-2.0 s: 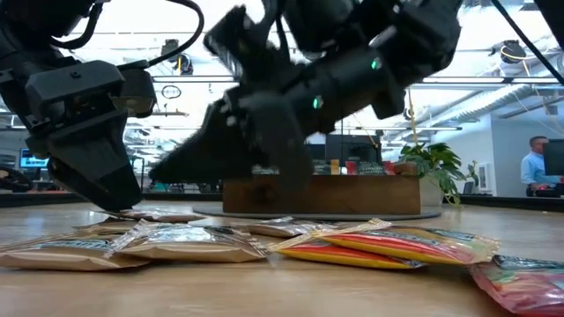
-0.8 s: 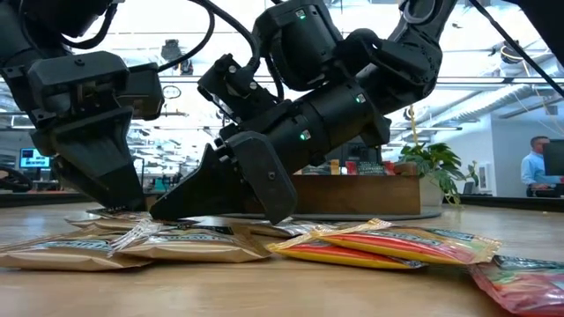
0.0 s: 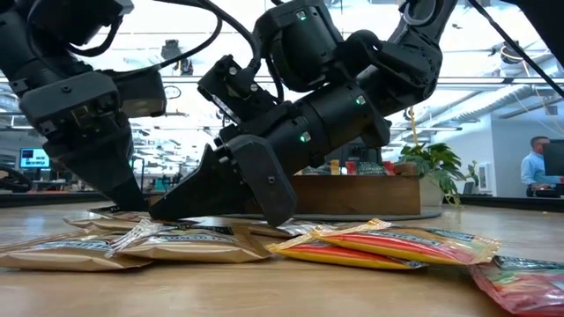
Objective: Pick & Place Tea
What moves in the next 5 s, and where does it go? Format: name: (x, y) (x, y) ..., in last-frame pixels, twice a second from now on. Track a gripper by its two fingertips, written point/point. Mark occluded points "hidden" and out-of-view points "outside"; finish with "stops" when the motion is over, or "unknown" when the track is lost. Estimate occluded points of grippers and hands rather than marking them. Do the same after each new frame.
tan cinnamon apple tea packet: (130, 216) (157, 188) (189, 95) (212, 94) (235, 93) (253, 90) (262, 73) (291, 33) (290, 31) (275, 56) (260, 88)
robot's left gripper: (144, 215)/(144, 215) (165, 159)/(165, 159) (194, 61)/(194, 61) (237, 68)/(237, 68) (256, 55)/(256, 55) (255, 55)/(255, 55) (238, 45)/(233, 25) (253, 29)/(260, 2) (270, 28)/(273, 15) (260, 30)/(260, 30) (236, 67)/(236, 67)
robot's right gripper: (162, 239)/(162, 239) (180, 131)/(185, 126) (270, 28)/(267, 52) (270, 61)/(265, 84) (270, 84)/(266, 98) (267, 82)/(267, 82) (280, 70)/(280, 70) (308, 35)/(308, 35) (309, 24)/(309, 24) (307, 41)/(307, 42) (312, 60)/(306, 73)

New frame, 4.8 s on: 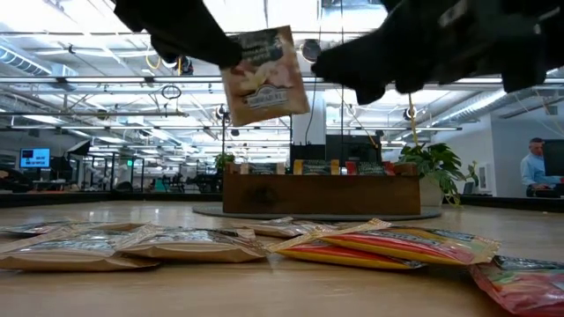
tan cinnamon apple tea packet: (262, 76) (257, 107) (259, 119) (261, 116) (263, 114) (266, 125) (270, 136) (262, 155) (264, 172) (264, 187) (264, 187)
robot's left gripper: (239, 64)/(239, 63) (237, 95)/(237, 95) (238, 104)/(238, 104) (242, 107)/(242, 107) (239, 107)/(239, 106) (170, 78)/(163, 68) (107, 43)/(96, 37) (108, 38)/(105, 36) (114, 37)/(110, 35) (135, 47)/(132, 44) (207, 24)/(203, 15)
robot's right gripper: (313, 58)/(308, 67) (280, 65)/(276, 77) (274, 66)/(269, 80) (263, 100)/(260, 107) (253, 83)/(253, 84) (252, 83)/(252, 83) (271, 118)/(271, 118) (264, 144)/(264, 144) (268, 160)/(269, 160) (267, 125)/(272, 128) (354, 67)/(353, 67)

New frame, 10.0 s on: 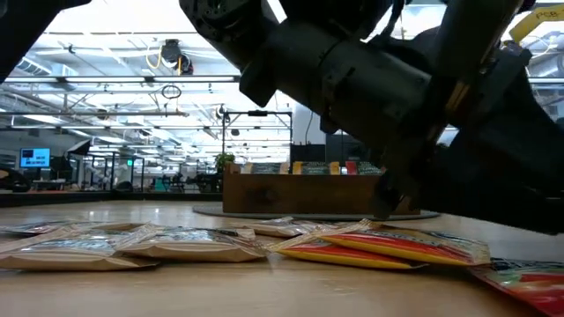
red strawberry tea packet: (546, 284) (546, 284) (550, 282) (536, 173) (513, 78) (467, 45) (466, 47) (464, 52) (458, 55) (418, 65) (384, 102)
robot's left gripper: outside outside outside outside (480, 46)/(481, 46) (453, 23)/(454, 23) (453, 25)/(453, 25) (447, 46)/(447, 46) (438, 45)/(444, 41) outside (116, 47)/(113, 46)
robot's right gripper: outside outside outside outside outside outside/(490, 8) (497, 30)/(451, 66) (484, 36)/(460, 54) (456, 42)/(456, 42) (431, 65)/(431, 65) (374, 98)/(374, 98)

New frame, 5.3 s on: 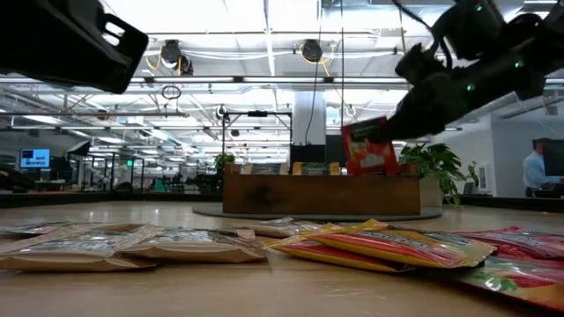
red strawberry tea packet: (370, 147) (366, 174) (367, 178) (368, 181) stops
yellow-orange tea packet: (399, 246) (399, 246) (399, 246) (399, 246) (399, 246) (399, 246) (399, 246) (378, 241) (320, 229) (319, 228) (329, 223)
yellow-orange tea packet: (345, 253) (345, 253) (345, 253) (345, 253) (345, 253) (345, 253) (345, 253) (330, 248) (286, 232) stops
tan tea packet: (189, 243) (189, 243) (189, 243) (189, 243) (191, 244) (194, 246) (197, 248) stops
robot's left gripper: (120, 78)/(114, 76) (118, 65)/(112, 62) (119, 57)/(115, 55) (137, 35)/(130, 28) (275, 138)/(274, 137) (286, 244)/(286, 244) (206, 260)/(206, 262) (240, 187)/(239, 189) (288, 162)/(289, 161) (297, 215)/(299, 219) (295, 239)/(297, 243)
robot's right gripper: (367, 138)/(367, 138) (363, 163)/(363, 163) (358, 148)/(359, 150) (364, 92)/(360, 98) (437, 100)/(437, 100) (397, 188)/(397, 188) (399, 186)/(399, 186) (376, 245)/(376, 245) (322, 220)/(322, 220) (341, 209)/(340, 209) (341, 225)/(337, 235)

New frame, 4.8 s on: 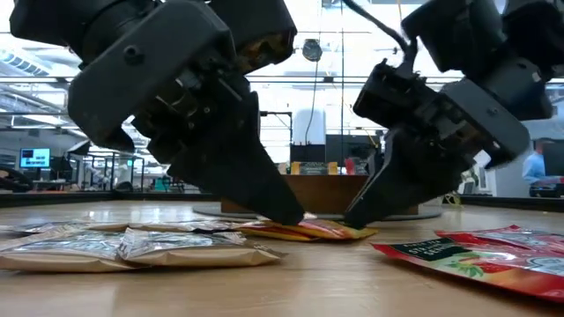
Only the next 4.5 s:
yellow-orange tea packet: (320, 228) (342, 216) (350, 208) (343, 125) (336, 88) (328, 120) (320, 152) (318, 178) (321, 189) (321, 189)
yellow-orange tea packet: (282, 232) (286, 230) (286, 230) (292, 228) stops
robot's left gripper: (300, 222)/(301, 225) (309, 265)/(311, 271) (307, 269)/(310, 274) (334, 232)/(334, 239) (249, 45)/(229, 30) outside outside (150, 3)/outside (142, 24)/(97, 4) (157, 53)/(123, 40)
robot's right gripper: (339, 228)/(336, 230) (345, 226)/(341, 239) (346, 218)/(346, 218) (367, 85)/(367, 85) (326, 89)/(326, 89) (323, 163)/(323, 163) (319, 172)/(319, 171) (320, 169)/(318, 167) (311, 122)/(312, 121) (330, 103)/(330, 103)

